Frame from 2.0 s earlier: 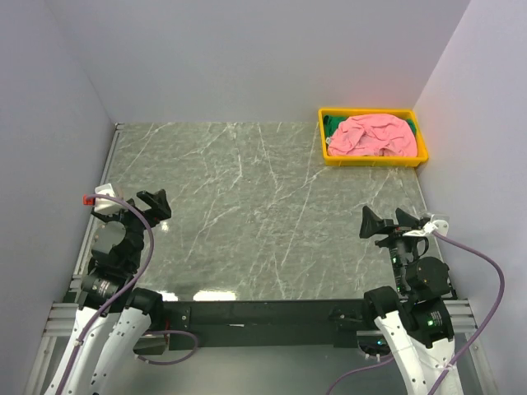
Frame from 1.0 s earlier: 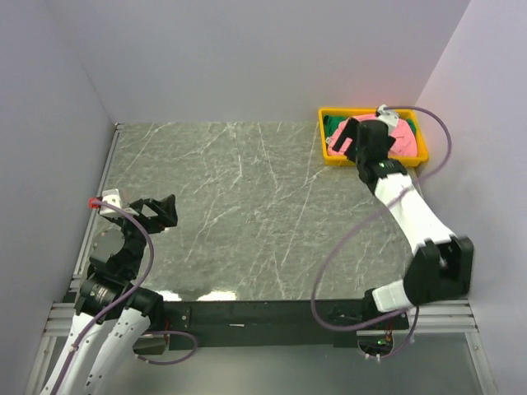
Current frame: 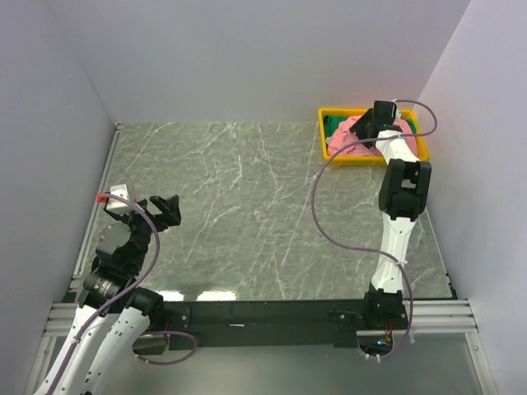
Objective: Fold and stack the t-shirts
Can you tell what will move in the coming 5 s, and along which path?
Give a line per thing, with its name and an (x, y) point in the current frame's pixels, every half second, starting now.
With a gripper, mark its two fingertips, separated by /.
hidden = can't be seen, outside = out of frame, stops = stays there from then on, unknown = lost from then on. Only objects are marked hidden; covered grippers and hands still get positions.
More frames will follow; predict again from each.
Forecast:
pink t-shirt: (372, 136) (372, 136) (365, 127) (325, 125) (272, 130) (269, 196) (283, 211) (283, 211) (283, 211) (283, 211) (290, 208)
robot's left gripper: (147, 200)/(176, 195) (147, 199)/(177, 195) (146, 199)/(176, 196) (146, 200)/(175, 196) (146, 201)/(176, 197) (160, 201)/(188, 200) (193, 213)/(216, 212) (185, 213)/(210, 210) (185, 213)/(210, 211) (186, 214)/(211, 212) (205, 219)/(226, 216)
robot's right gripper: (350, 131)/(359, 140) (347, 140)/(347, 140) (365, 98)/(365, 98) (327, 86)/(327, 86) (273, 72)/(273, 72) (312, 179)/(313, 180) (315, 226)/(330, 227) (264, 213)/(277, 208) (261, 216)/(269, 212) (270, 209)/(270, 209) (326, 192)/(326, 192)

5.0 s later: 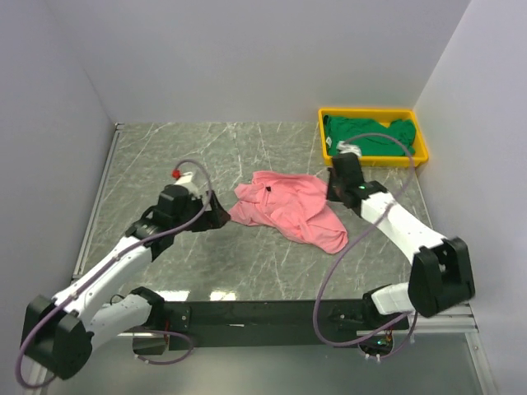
pink t-shirt: (291, 208) (292, 208) (292, 208) (290, 208) (272, 200) (240, 148) (239, 161) (253, 215) (239, 231) stops
robot's left gripper: (209, 219)/(230, 216) (257, 209)/(270, 209) (259, 212)/(273, 212) (265, 212)/(265, 212) (187, 169)/(187, 169) (109, 104)/(109, 104) (46, 106)/(46, 106) (143, 152)/(145, 152) (170, 181)/(173, 179) (158, 167)/(176, 156) (187, 225)/(198, 219)
robot's right gripper: (332, 192)/(332, 192) (351, 194)/(351, 194) (350, 195)/(350, 195) (350, 195)/(350, 195) (371, 194)/(371, 194) (402, 135)/(402, 135) (458, 134)/(458, 134) (385, 138)/(385, 138) (345, 187)/(345, 187) (345, 171)/(345, 171) (344, 174)/(344, 174)

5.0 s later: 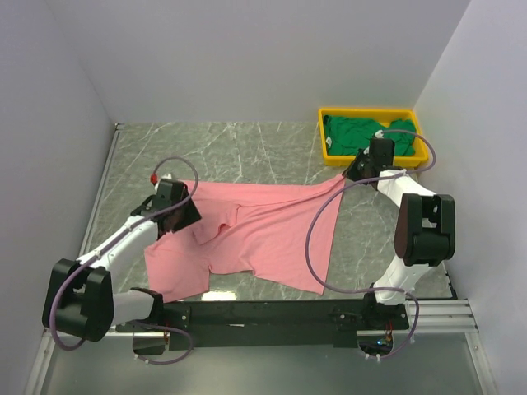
robot's left gripper: (186, 223)/(199, 216) (197, 232)/(203, 229) (191, 235)/(201, 230) (194, 235)/(202, 231) (198, 233)/(204, 230) (201, 231)/(204, 230) (201, 233)/(204, 232) (197, 227)/(197, 227) (168, 160)/(168, 160) (171, 137)/(171, 137) (174, 126)/(174, 126)

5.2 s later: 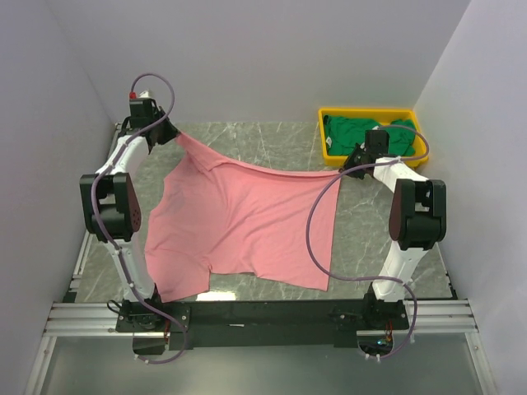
robot's left gripper: (179, 132)/(179, 132) (180, 134)/(180, 134) (180, 130)/(180, 130) (183, 131)/(183, 131) (183, 138)/(193, 132) (163, 144)/(181, 132) (152, 219)/(172, 205) (153, 234)/(171, 220) (150, 235)/(169, 221) (151, 233)/(169, 220) (160, 230)/(167, 225)
robot's right gripper: (341, 171)/(341, 171) (345, 171)/(345, 171) (347, 165)/(347, 165) (348, 164)/(348, 164) (348, 159)/(355, 165) (319, 181)/(331, 184) (303, 255)/(317, 253) (311, 268)/(324, 268) (318, 276)/(333, 277) (321, 257)/(336, 259) (327, 233)/(336, 236)

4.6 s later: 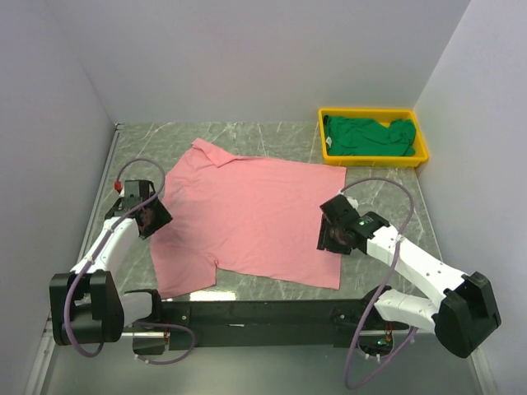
robot's left gripper: (154, 230)/(168, 221) (159, 235)/(166, 229) (146, 202)/(161, 187) (178, 149)/(188, 140) (187, 149)/(196, 142) (191, 145)/(198, 139) (194, 142)/(198, 138) (195, 140)/(199, 136) (198, 138)/(200, 136) (201, 135)/(203, 133) (201, 130)/(201, 130)
robot's right gripper: (320, 247)/(333, 250) (329, 231)/(339, 234) (340, 203)/(348, 208) (342, 179)/(348, 184) (339, 180)/(345, 185) (339, 180)/(345, 184) (339, 179)/(344, 183) (337, 181)/(342, 185) (336, 179)/(341, 183) (335, 180)/(340, 184) (337, 176)/(341, 179)

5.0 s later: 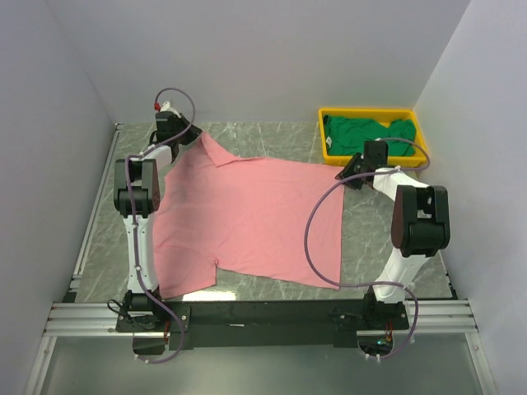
robot's left gripper: (201, 131)/(201, 131) (201, 129)/(201, 129) (201, 132)/(201, 132) (197, 132)/(197, 132) (198, 131)/(198, 131) (192, 116)/(192, 116) (192, 122)/(192, 122) (192, 126)/(192, 126) (193, 129)/(193, 129) (194, 132)/(194, 132) (192, 133)/(192, 133)
robot's right gripper: (337, 177)/(341, 181) (344, 164)/(350, 169) (343, 168)/(349, 174) (342, 169)/(346, 173) (344, 170)/(344, 170) (345, 171)/(345, 171) (346, 176)/(346, 176) (347, 174)/(349, 175) (270, 187)/(282, 184) (212, 223)/(221, 214) (200, 256)/(205, 244)

